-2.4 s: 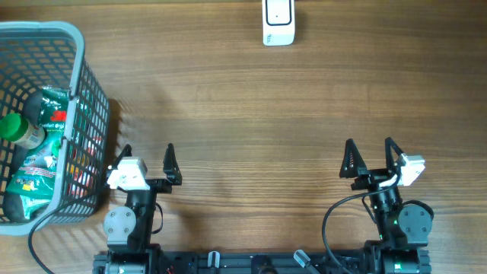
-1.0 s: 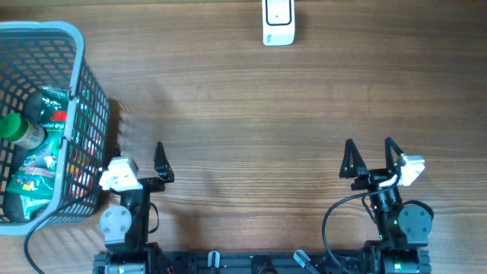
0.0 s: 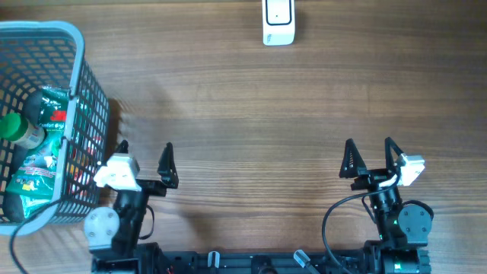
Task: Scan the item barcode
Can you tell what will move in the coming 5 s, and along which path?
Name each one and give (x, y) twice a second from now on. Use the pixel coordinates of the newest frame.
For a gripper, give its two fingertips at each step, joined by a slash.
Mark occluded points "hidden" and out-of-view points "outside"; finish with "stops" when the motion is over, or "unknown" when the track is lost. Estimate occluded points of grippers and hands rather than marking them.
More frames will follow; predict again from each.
red sauce bottle with yellow label: (72, 160) (72, 160) (72, 160) (72, 160) (72, 160) hidden hidden (174, 73) (234, 111) (243, 123) (243, 125)
robot's left gripper: (127, 141)/(169, 144) (124, 123)/(166, 122) (35, 95)/(74, 56) (16, 159)/(27, 113) (58, 180)/(71, 142) (68, 168)/(72, 155) (18, 137)/(22, 120) (82, 94)/(91, 78) (224, 113)/(240, 107) (244, 123)/(261, 121) (230, 121)/(257, 124)

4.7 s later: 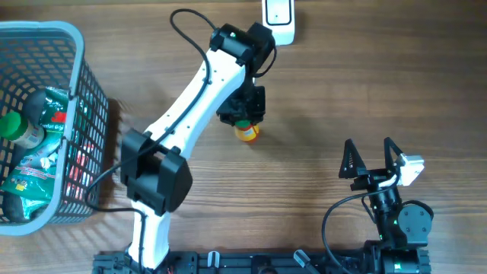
robot's left gripper: (237, 124)/(255, 124) (222, 121)/(260, 125) (137, 50)/(184, 32) outside/(34, 32) outside/(11, 99) (5, 140)/(20, 103) (11, 149)/(23, 114) (9, 140)/(18, 116) (19, 75)/(37, 45) (162, 93)/(188, 80) (196, 123)/(216, 110)

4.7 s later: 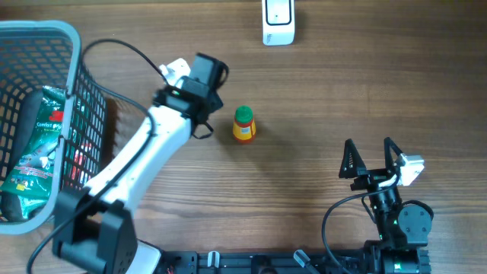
grey plastic basket: (37, 125) (37, 125) (37, 125) (37, 125) (37, 125) (39, 125) (47, 126) stops
green 3M gloves pack: (46, 145) (46, 145) (46, 145) (46, 145) (46, 145) (47, 145) (54, 148) stops
small mint-green packet: (33, 193) (33, 193) (33, 193) hidden hidden hidden hidden hidden (45, 191) stops
slim red and white packet: (81, 164) (81, 164) (81, 164) (81, 164) (81, 164) (83, 164) (91, 167) stops
robot's left gripper: (184, 109)/(206, 97) (189, 130)/(219, 111) (137, 84)/(175, 56) (9, 146)/(18, 94) (45, 156)/(54, 115) (67, 162)/(76, 125) (86, 166)/(91, 130) (87, 163)/(76, 128) (75, 165)/(63, 132) (63, 151)/(63, 151) (71, 154)/(52, 121)

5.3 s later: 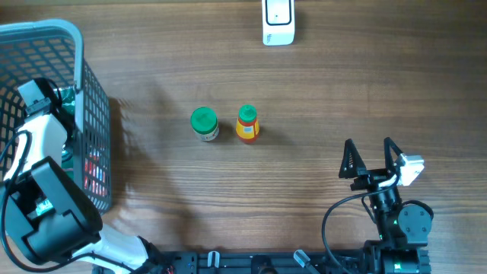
green 3M gloves pack: (54, 145) (53, 145) (51, 145) (36, 133) (17, 117) (74, 100) (198, 85) (259, 104) (297, 135) (315, 150) (310, 156)
robot's left gripper: (88, 147)/(59, 123) (86, 146)/(54, 128) (77, 152)/(69, 148) (77, 155)/(77, 155) (21, 131)/(20, 131) (31, 94)/(31, 93) (184, 89)/(184, 89) (291, 118)/(291, 118) (305, 145)/(305, 145) (305, 146)/(305, 146) (295, 143)/(309, 150)

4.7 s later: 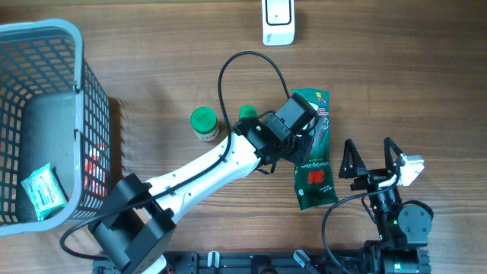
green 3M gloves pack: (314, 148) (307, 162) stops
small mint-green packet: (44, 191) (44, 191) (44, 191) (44, 191) (44, 191) (44, 191) (44, 191) (45, 191) (46, 192) hidden (82, 51)
robot's left gripper: (302, 145)/(304, 146) (284, 139)/(318, 155) (268, 57)/(312, 67) (70, 59)/(111, 24) (4, 172)/(16, 130) (33, 195)/(58, 165) (31, 207)/(52, 175) (41, 193)/(52, 181) (51, 174)/(51, 174) (4, 82)/(4, 82) (99, 55)/(99, 55)

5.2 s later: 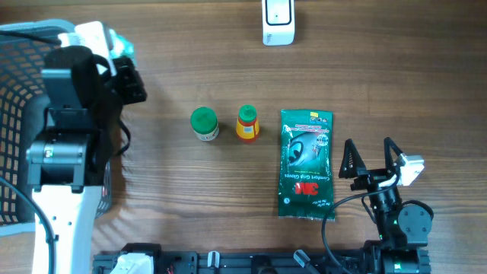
small mint-green packet: (116, 52) (187, 61) (305, 65) (306, 130) (306, 143) stops
slim red and white packet: hidden hidden (91, 165) (91, 165) (91, 165) (91, 165) (91, 165) (91, 165) (88, 155) (46, 80) (208, 158)
robot's left gripper: (124, 61)/(124, 61) (195, 70)/(195, 70) (305, 77)/(306, 77) (304, 117)/(321, 131) outside (4, 170)/outside (64, 173)/(43, 142) (92, 186)/(76, 164) (69, 165)/(69, 165) (26, 80)/(26, 79) (195, 148)/(196, 147)

